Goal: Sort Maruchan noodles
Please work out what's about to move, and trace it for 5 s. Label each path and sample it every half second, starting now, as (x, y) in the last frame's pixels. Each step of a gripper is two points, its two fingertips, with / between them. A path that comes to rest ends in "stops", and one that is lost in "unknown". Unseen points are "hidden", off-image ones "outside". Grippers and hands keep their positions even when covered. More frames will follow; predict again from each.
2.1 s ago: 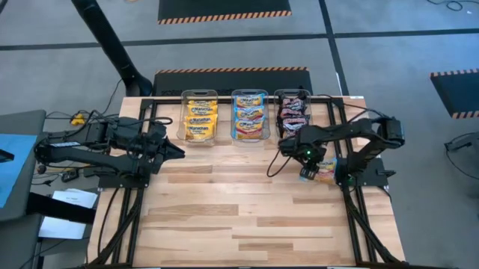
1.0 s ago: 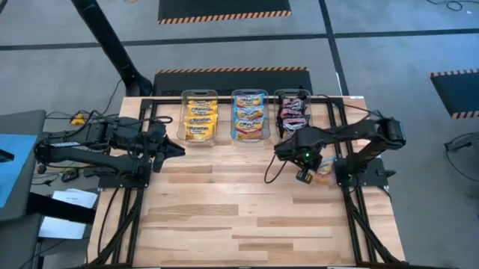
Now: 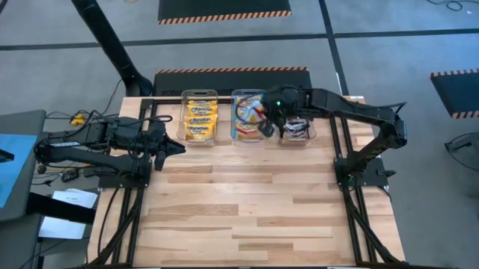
blue Maruchan noodle packet: (257, 114) (245, 113) (247, 120) (248, 126) (249, 129) (250, 132) stops
robot's left gripper: (185, 147)/(186, 150) (185, 146)/(186, 149) (185, 146)/(186, 149) (185, 146)/(186, 149) (185, 146)/(186, 149) (185, 146)/(186, 149) (185, 146)/(186, 149) (185, 146)/(186, 149) (182, 140)/(182, 143) (161, 132)/(161, 136) (167, 138)/(167, 142)
robot's right gripper: (261, 114)/(261, 114) (254, 108)/(254, 108) (254, 126)/(254, 126) (249, 135)/(251, 131) (248, 135)/(251, 127) (246, 134)/(249, 127) (239, 137)/(241, 130) (234, 137)/(236, 131) (230, 133)/(232, 128) (232, 123)/(233, 118) (231, 126)/(232, 121)

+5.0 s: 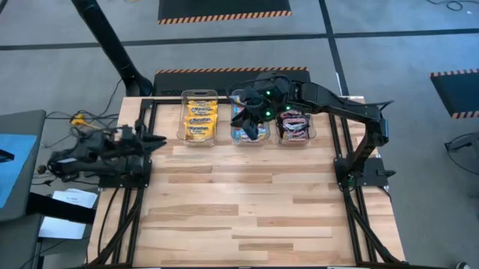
robot's left gripper: (167, 138)/(167, 142) (184, 150)/(184, 153) (188, 154)/(188, 158) stops
robot's right gripper: (231, 126)/(232, 121) (232, 125)/(233, 120) (245, 123)/(246, 117) (300, 125)/(299, 117) (308, 148)/(307, 141) (297, 166)/(296, 159) stops

